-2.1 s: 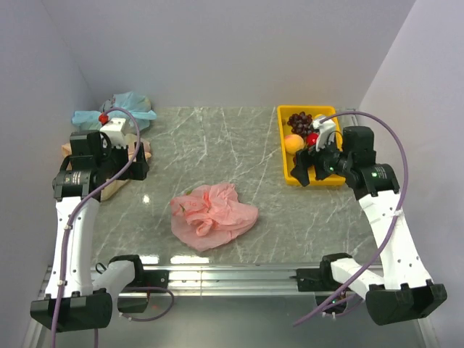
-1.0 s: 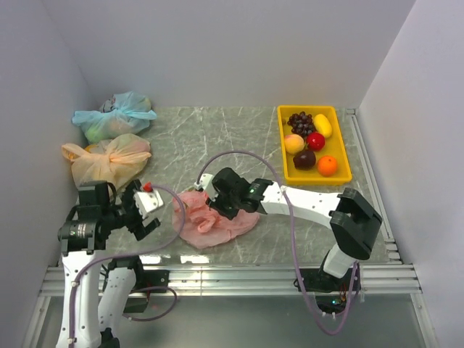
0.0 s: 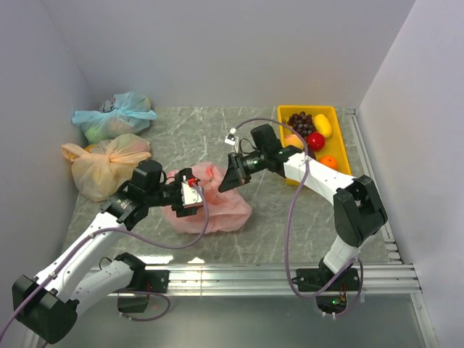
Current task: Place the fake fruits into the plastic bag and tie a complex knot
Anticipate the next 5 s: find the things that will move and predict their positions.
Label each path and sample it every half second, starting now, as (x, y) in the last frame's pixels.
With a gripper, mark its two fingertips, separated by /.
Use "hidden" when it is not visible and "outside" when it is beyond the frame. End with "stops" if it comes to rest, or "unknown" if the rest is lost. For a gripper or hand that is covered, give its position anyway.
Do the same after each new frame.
pink plastic bag: (208, 201) (219, 202) (220, 192) (225, 187) (219, 176) (220, 177) (225, 178) (233, 185) stops
robot's left gripper: (200, 181)/(203, 205) (194, 179)/(194, 179) (193, 170)/(193, 170) (199, 169)/(199, 169) (192, 170)/(192, 170) (190, 168)/(190, 168) (200, 172)/(200, 172) (209, 167)/(209, 167) (211, 167)/(211, 167) (183, 131)/(192, 138) (186, 172)/(198, 190)
robot's right gripper: (219, 190)/(219, 190) (234, 188)/(234, 188) (252, 164)/(264, 162) (230, 193)/(245, 174) (248, 176)/(249, 175) (271, 169)/(271, 169) (284, 154)/(300, 150) (239, 172)/(254, 149) (245, 165)/(248, 161) (245, 168)/(245, 168) (238, 161)/(238, 161)

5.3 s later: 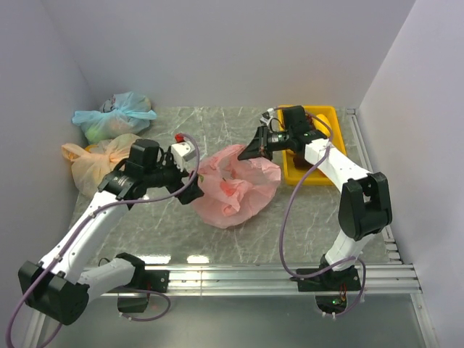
pink plastic bag: (236, 186) (234, 175) (235, 177) (236, 178) (236, 180) (236, 179) (233, 178) (228, 175) (225, 166) (224, 173) (223, 178)
robot's left gripper: (189, 175)/(203, 193) (186, 167)/(201, 186) (202, 171)/(213, 189) (204, 176)/(213, 192) (218, 181)/(227, 201) (207, 178)/(217, 197) (215, 186)/(226, 203) (219, 186)/(222, 190) (181, 156)/(181, 156) (188, 157)/(188, 157) (195, 162)/(195, 162)
robot's right gripper: (238, 158)/(238, 158) (246, 158)/(246, 158) (244, 156)/(244, 156) (244, 159)/(244, 159) (244, 161)/(244, 161) (244, 159)/(244, 159) (243, 158)/(243, 158) (244, 158)/(244, 158) (261, 166)/(261, 166) (260, 164)/(271, 167) (237, 156)/(248, 141)

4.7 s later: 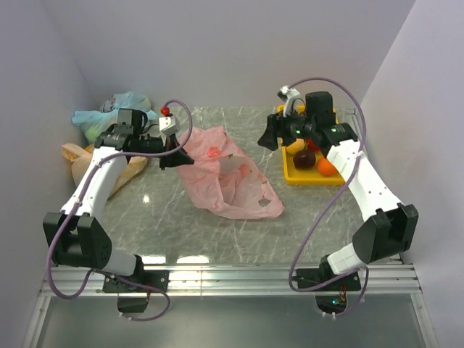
pink plastic bag: (223, 176) (223, 180) (223, 185) (217, 180) (215, 172) (216, 173) (213, 182) (209, 170) (204, 161) (203, 159) (207, 155)
robot's left gripper: (194, 161)/(194, 161) (196, 162)/(196, 162) (188, 136)/(191, 144) (169, 139)/(186, 156) (193, 164)/(209, 182) (178, 143)/(199, 160) (196, 156)/(210, 175) (190, 153)/(190, 153) (192, 147)/(192, 147) (191, 148)/(191, 148) (199, 145)/(199, 145)
robot's right gripper: (258, 143)/(271, 135) (230, 167)/(237, 150) (236, 167)/(236, 167) (234, 157)/(234, 157) (229, 155)/(229, 155) (238, 158)/(238, 158) (236, 157)/(236, 157) (238, 159)/(238, 159) (234, 134)/(243, 131) (256, 127)/(270, 123) (295, 140)/(311, 134)

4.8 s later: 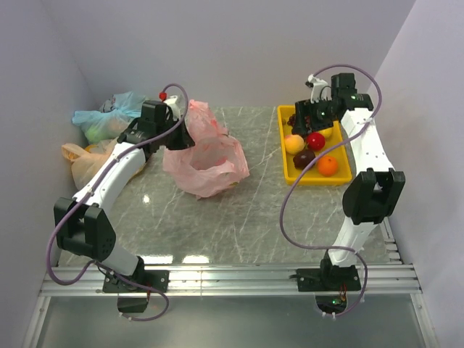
yellow-orange peach: (294, 144) (294, 144) (294, 144) (290, 140) (256, 107) (224, 163) (224, 161) (224, 159) stops
dark maroon fruit: (304, 159) (304, 159) (305, 159) (305, 159) (305, 159) (304, 159) (304, 159) (304, 161) (304, 163) (277, 142) (252, 121)
robot's left gripper: (194, 144)/(194, 144) (201, 143)/(201, 143) (201, 140)/(201, 140) (202, 140)/(202, 140) (203, 139)/(203, 139) (198, 136)/(198, 136) (198, 137)/(198, 137) (198, 138)/(198, 138) stops
robot's right gripper: (292, 133)/(309, 129) (293, 141)/(308, 133) (286, 150)/(300, 138) (290, 151)/(301, 141) (263, 114)/(275, 103) (221, 162)/(227, 144) (272, 124)/(286, 118) (292, 155)/(311, 151) (293, 165)/(312, 159) (286, 152)/(303, 149) (219, 131)/(232, 120)

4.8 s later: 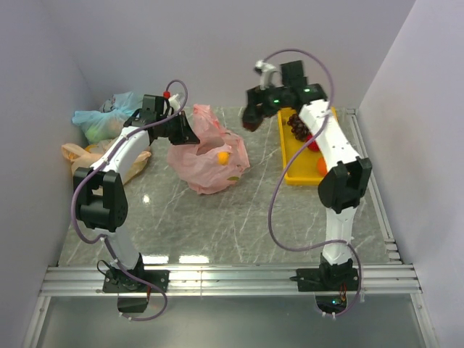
pink plastic bag: (208, 154) (206, 154) (206, 154) (205, 154) (206, 154) (206, 154) (206, 155) (202, 156) (199, 156) (196, 155) (192, 155)
yellow-orange peach: (222, 158) (221, 158) (220, 157) (220, 157) (220, 157) (220, 157) (220, 157) (215, 155) (211, 154) (207, 154) hidden
red pomegranate: (315, 141) (315, 141) (315, 141) (315, 141) (314, 142) (278, 118) hidden (248, 107) (242, 110) (230, 109) (225, 110)
robot's left gripper: (200, 141)/(200, 141) (197, 140)/(197, 140) (196, 140)/(196, 140) (196, 141)/(196, 141) (196, 141)/(196, 141) (197, 141)/(197, 141) (197, 141)/(197, 141) (188, 143)/(188, 143) (185, 142)/(185, 142) (181, 141)/(181, 141) (174, 143)/(174, 143)
robot's right gripper: (242, 120)/(256, 113) (220, 134)/(235, 121) (301, 123)/(322, 122) (305, 140)/(325, 138) (309, 141)/(323, 140) (286, 115)/(299, 112) (220, 135)/(230, 122) (248, 96)/(266, 93) (236, 98)/(251, 99) (227, 104)/(242, 112) (215, 107)/(228, 116)

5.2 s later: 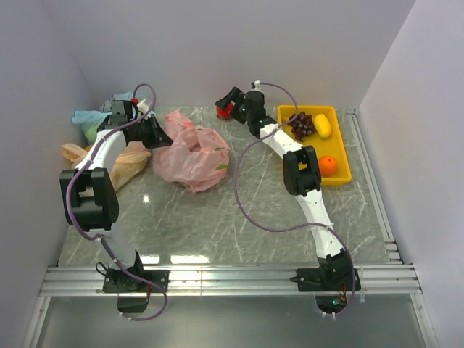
robot's left gripper: (174, 143)/(174, 143) (173, 145)/(173, 145) (168, 147)/(168, 147) (166, 150)/(166, 150) (167, 152)/(167, 152) (167, 153)/(167, 153) (167, 152)/(167, 152) (167, 153)/(167, 153) (166, 154)/(166, 154) stops
robot's right gripper: (217, 104)/(230, 113) (210, 84)/(220, 93) (203, 98)/(214, 108) (206, 96)/(216, 107) (213, 90)/(223, 101) (216, 92)/(226, 104) (257, 95)/(268, 108) (216, 80)/(225, 91) (210, 88)/(219, 99) (209, 88)/(219, 99) (211, 99)/(221, 111)

